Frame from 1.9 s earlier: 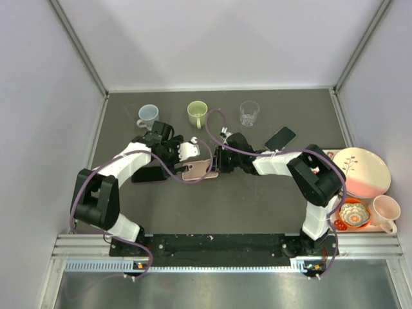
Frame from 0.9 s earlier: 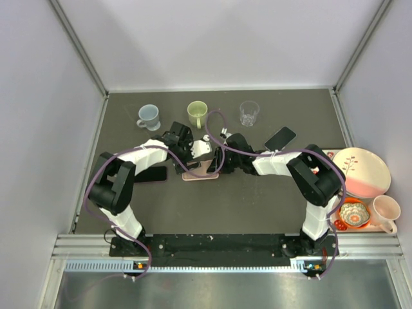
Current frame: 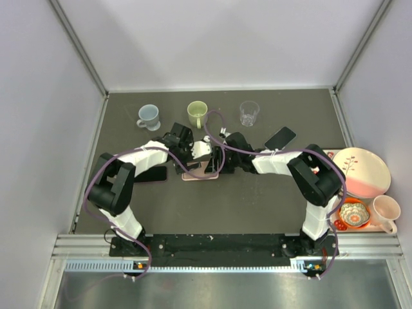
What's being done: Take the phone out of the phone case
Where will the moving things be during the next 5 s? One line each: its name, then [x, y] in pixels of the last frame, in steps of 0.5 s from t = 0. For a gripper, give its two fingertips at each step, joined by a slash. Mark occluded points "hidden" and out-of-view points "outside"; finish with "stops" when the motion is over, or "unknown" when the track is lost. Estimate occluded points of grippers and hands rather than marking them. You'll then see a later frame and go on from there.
robot's right gripper: [205, 172]/[214, 172] [207, 169]/[217, 170] [210, 169]/[217, 169] [209, 169]/[211, 169] [210, 163]/[211, 163] [209, 162]/[211, 162] [208, 162]/[215, 161] [207, 161]/[216, 159] stops

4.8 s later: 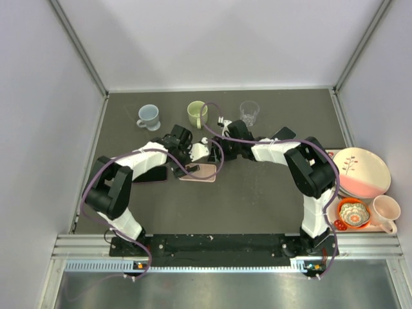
black phone in clear case: [280, 140] [280, 140] [280, 140] [280, 140] [280, 140] [280, 140] [279, 139] [276, 139] [272, 138] [269, 139] [265, 140]
robot's left gripper: [176, 155]/[182, 174] [175, 153]/[182, 172] [151, 150]/[158, 170] [149, 161]/[155, 181] [155, 145]/[167, 165] [165, 147]/[178, 167] [166, 150]/[179, 169] stops
robot's right gripper: [209, 160]/[218, 158] [210, 159]/[219, 157] [224, 140]/[237, 136] [273, 127]/[288, 127] [280, 141]/[295, 144] [279, 135]/[295, 139] [277, 132]/[292, 138] [267, 130]/[284, 133] [264, 131]/[282, 133] [264, 132]/[280, 133] [256, 139]/[274, 136]

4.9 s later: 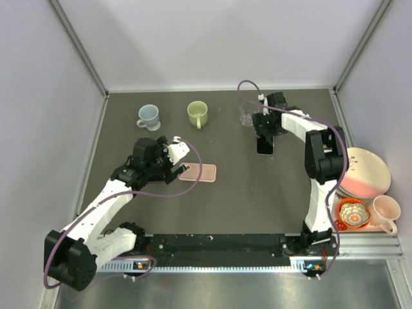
black phone in clear case: [265, 140] [265, 140] [265, 143] [265, 152] [264, 156] [263, 157] [262, 158] [262, 158] [262, 158] [260, 155] [254, 150]
robot's right gripper: [256, 138]/[274, 135] [255, 146]/[273, 145] [257, 146]/[273, 145] [259, 155]/[273, 151] [258, 168]/[271, 157] [253, 161]/[269, 152] [254, 161]/[269, 154] [255, 161]/[268, 154] [255, 161]/[268, 154] [254, 158]/[267, 151] [247, 155]/[258, 145]

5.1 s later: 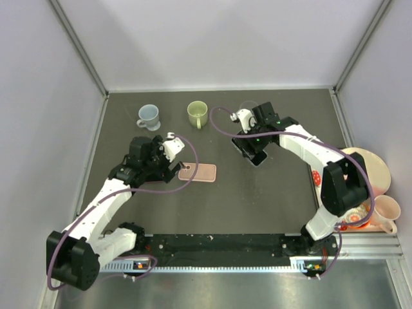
black phone in clear case: [250, 149] [249, 151] [248, 153] [247, 155] [233, 152] [223, 150] [218, 151] [215, 150] stops
robot's left gripper: [164, 153]/[178, 170] [163, 144]/[180, 159] [160, 126]/[180, 141] [181, 132]/[196, 146] [193, 143]/[204, 154] [196, 146]/[206, 154] [200, 149]/[209, 157] [205, 152]/[211, 157] [207, 153]/[211, 157] stops
robot's right gripper: [244, 155]/[255, 144] [243, 150]/[253, 136] [242, 148]/[252, 134] [238, 162]/[243, 145] [229, 159]/[233, 141] [223, 160]/[227, 142] [218, 161]/[221, 144] [215, 160]/[219, 143] stops

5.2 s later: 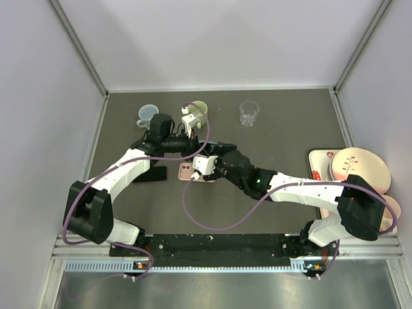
black phone in clear case: [213, 151] [213, 151] [208, 147] [201, 144] [198, 141] [196, 138] [199, 139] [203, 138] [209, 141] [212, 151] [210, 150]
robot's left gripper: [209, 155]/[210, 156] [208, 154]/[209, 155] [200, 149]/[201, 150] [193, 146]/[194, 147] [190, 147]/[191, 149] [188, 141]/[189, 143] [189, 136]/[191, 139] [197, 141]/[198, 142] [201, 144]/[202, 146] [205, 152]/[205, 154] [204, 151]/[204, 154]
robot's right gripper: [213, 160]/[217, 144] [213, 160]/[217, 143] [213, 157]/[222, 134] [223, 145]/[238, 124] [236, 120]/[256, 101] [234, 135]/[249, 113] [232, 133]/[246, 114] [236, 131]/[251, 114] [234, 133]/[248, 117] [232, 138]/[239, 126] [231, 142]/[235, 132]

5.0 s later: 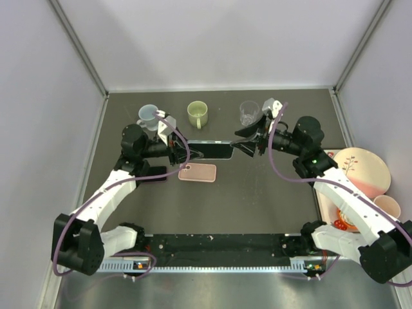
robot's right gripper: [231, 142]/[235, 133] [232, 142]/[234, 137] [231, 145]/[234, 137] [231, 145]/[235, 137] [232, 144]/[234, 138] [233, 141]/[236, 135] [235, 138]/[238, 132] [234, 145]/[237, 136] [237, 141]/[241, 134] [233, 151]/[234, 147] [232, 152]/[232, 150]

